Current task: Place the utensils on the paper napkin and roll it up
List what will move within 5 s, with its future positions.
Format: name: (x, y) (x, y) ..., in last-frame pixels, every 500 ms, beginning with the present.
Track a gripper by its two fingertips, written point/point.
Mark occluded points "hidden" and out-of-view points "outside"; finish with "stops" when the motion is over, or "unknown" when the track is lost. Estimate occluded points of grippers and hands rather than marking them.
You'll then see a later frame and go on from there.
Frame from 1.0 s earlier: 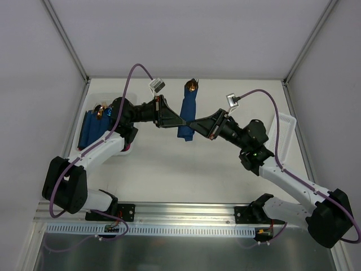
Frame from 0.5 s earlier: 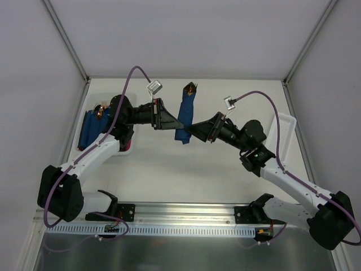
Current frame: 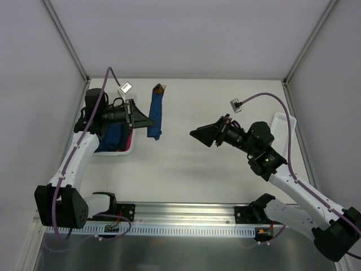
blue napkin roll with utensils: (156, 113) (130, 121) (123, 127) (123, 127) (126, 128) (126, 129) (126, 129) (126, 129) (126, 129) hidden hidden
robot's left gripper: (155, 123)/(155, 123) (125, 131)/(127, 130) (121, 132)/(122, 131) (123, 133)/(124, 132) (124, 135)/(126, 134) (126, 136)/(127, 135) (123, 137)/(126, 135) (118, 132)/(123, 129) (123, 125)/(125, 124) (144, 143)/(145, 143) (149, 143)/(162, 153)
robot's right gripper: (191, 132)/(198, 129) (191, 136)/(200, 133) (190, 136)/(199, 133) (190, 137)/(199, 135) (190, 138)/(199, 136) (191, 139)/(200, 137) (191, 139)/(200, 137) (192, 139)/(201, 137) (192, 139)/(201, 137) (192, 141)/(203, 139) (209, 146)/(226, 144)

